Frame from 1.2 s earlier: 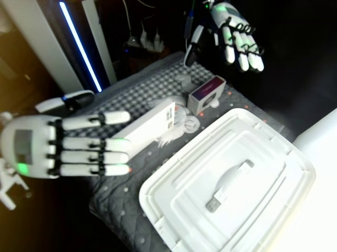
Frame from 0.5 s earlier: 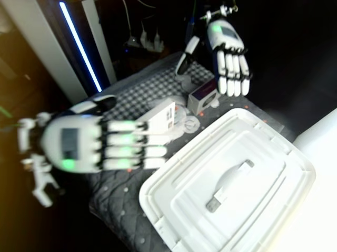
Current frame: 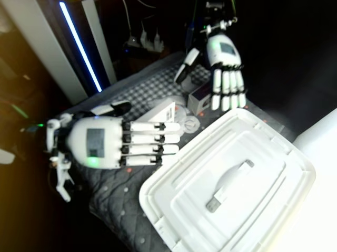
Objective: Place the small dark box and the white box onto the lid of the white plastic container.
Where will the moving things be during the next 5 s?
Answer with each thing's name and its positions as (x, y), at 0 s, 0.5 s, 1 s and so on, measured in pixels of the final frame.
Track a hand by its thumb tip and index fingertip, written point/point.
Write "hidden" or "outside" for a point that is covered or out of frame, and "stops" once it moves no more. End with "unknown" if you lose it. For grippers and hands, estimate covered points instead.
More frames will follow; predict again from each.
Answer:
small dark box: (207, 95) (205, 93) (203, 91) (213, 82) (236, 85) (258, 107) (259, 149) (266, 143) stops
flat white box: (144, 130) (143, 128) (144, 126) (150, 122) (167, 136) (186, 162) (196, 180) (197, 185) stops
left robot hand: (130, 106)/(179, 127) (131, 115)/(162, 125) (132, 117)/(156, 124) (137, 109)/(160, 117) (154, 124)/(178, 133) (173, 149)/(205, 161) (178, 146)/(234, 161) (161, 128)/(214, 136) (134, 105)/(182, 104) (113, 95)/(159, 87) (107, 96)/(152, 86)
right robot hand: (176, 82)/(214, 109) (188, 85)/(209, 104) (193, 83)/(203, 102) (201, 72)/(210, 94) (221, 76)/(237, 99) (239, 92)/(272, 115) (227, 109)/(297, 128) (213, 92)/(263, 92) (199, 69)/(233, 49) (192, 59)/(222, 32) (192, 56)/(222, 26)

